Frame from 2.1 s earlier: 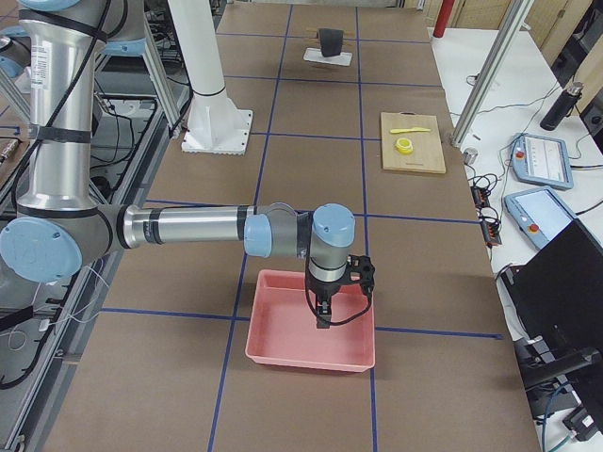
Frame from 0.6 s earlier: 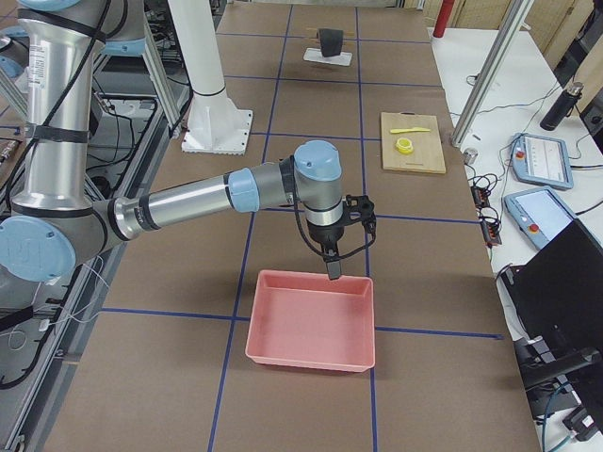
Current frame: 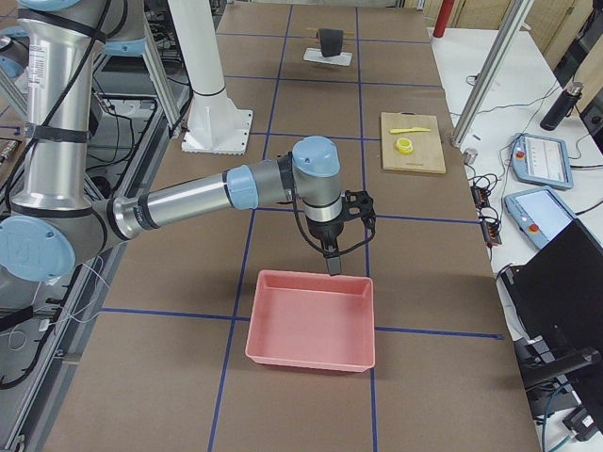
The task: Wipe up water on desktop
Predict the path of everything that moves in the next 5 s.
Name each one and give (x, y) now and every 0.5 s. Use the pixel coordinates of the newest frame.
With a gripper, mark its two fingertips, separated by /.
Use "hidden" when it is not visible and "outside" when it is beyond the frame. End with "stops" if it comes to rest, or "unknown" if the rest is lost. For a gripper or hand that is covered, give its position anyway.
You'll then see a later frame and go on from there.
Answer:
gray and pink cloth: (331, 41) (331, 41) (331, 41) (331, 41) (331, 41) (331, 41) (339, 35) (352, 25) (362, 22) (366, 42) (364, 58)
robot's left gripper: outside (353, 2)/(348, 9) (343, 22)/(339, 28) (340, 31)/(337, 35) (338, 34)/(338, 35) (338, 34)/(338, 34) (339, 30)/(338, 30) (350, 13)/(350, 13) (368, 7)/(368, 7) (373, 25)/(373, 25) (371, 52)/(371, 52)
robot's right gripper: (328, 244)/(335, 273) (328, 242)/(334, 271) (326, 243)/(332, 273) (326, 244)/(331, 273) (326, 244)/(331, 273) (326, 244)/(332, 273) (327, 243)/(332, 273) (329, 236)/(335, 265) (336, 214)/(347, 242) (343, 189)/(357, 213) (353, 160)/(366, 180)

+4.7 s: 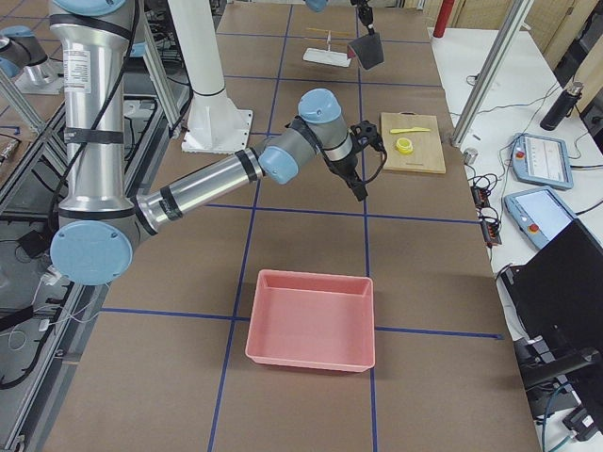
gray and pink cloth: (367, 51) (362, 64) (356, 77) (351, 91) (342, 93) (339, 95) (337, 96) (338, 96) (338, 97) (337, 115) (336, 140)
robot's left gripper: (372, 37)/(372, 36) (368, 62)/(368, 62) (361, 73)/(361, 73) (353, 76)/(353, 75) (345, 77)/(345, 77) (342, 78)/(342, 78) (342, 79)/(342, 79) (342, 79)/(342, 78) (343, 81)/(343, 81) (342, 80)/(344, 79) (345, 65)/(350, 64)
robot's right gripper: (347, 178)/(362, 199) (353, 148)/(364, 167) (345, 127)/(355, 142) (337, 118)/(346, 130) (330, 115)/(339, 125) (328, 115)/(335, 123) (332, 118)/(333, 118) (333, 118)/(333, 118) (332, 114)/(332, 114) (332, 113)/(332, 113) (337, 112)/(337, 112)

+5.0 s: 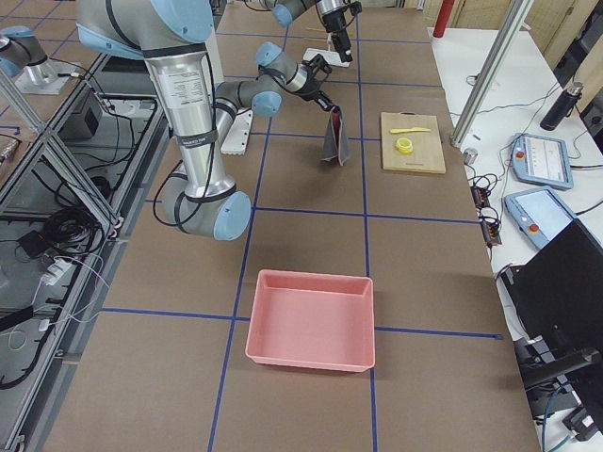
gray and pink cloth: (336, 140) (345, 148) (350, 158) (347, 173) (345, 172) (342, 164) (339, 155) (333, 160) (326, 173) (320, 187) (313, 206)
robot's left gripper: (345, 65)/(350, 64) (354, 35)/(353, 40) outside/(357, 10) outside outside stops
robot's right gripper: (337, 112)/(337, 112) (350, 117)/(350, 117) (355, 134)/(355, 134) (342, 159)/(343, 159) (320, 173)/(320, 173) (317, 155)/(317, 155) (335, 126)/(334, 126) (337, 102)/(337, 102) (321, 141)/(320, 141) (306, 201)/(306, 201) (303, 218)/(303, 218)

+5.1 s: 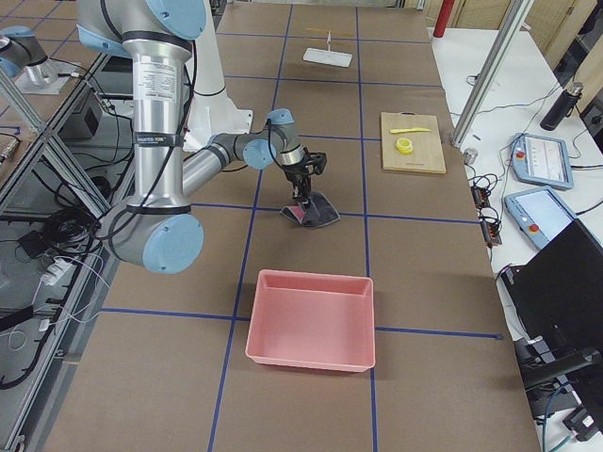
gray and pink cloth: (312, 211) (316, 188) (320, 166) (321, 159) (320, 159) (317, 170) (315, 193) (315, 220) (314, 247) (295, 271) (272, 292)
robot's right gripper: (310, 207)/(310, 207) (321, 155)/(321, 155) (320, 121)/(320, 121) (319, 127)/(319, 127) (308, 154)/(308, 154) (307, 170)/(307, 170) (323, 175)/(323, 176) (333, 194)/(333, 194) (322, 217)/(322, 217) (284, 237)/(284, 237) (255, 271)/(255, 271)

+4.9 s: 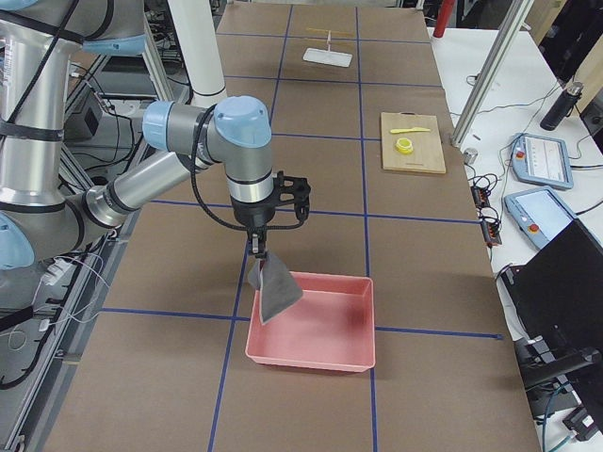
gray and pink cloth: (274, 287) (266, 305) (273, 309) (286, 320) (295, 328) stops
robot's right gripper: (257, 262)/(257, 262) (265, 282)/(265, 282) (277, 285)/(277, 285) (286, 294)/(287, 297) (298, 269)/(299, 295) (292, 279)/(289, 312) (290, 286)/(287, 320) (298, 278)/(298, 309) (308, 266)/(304, 296) (307, 260)/(303, 291) (307, 259)/(304, 290)

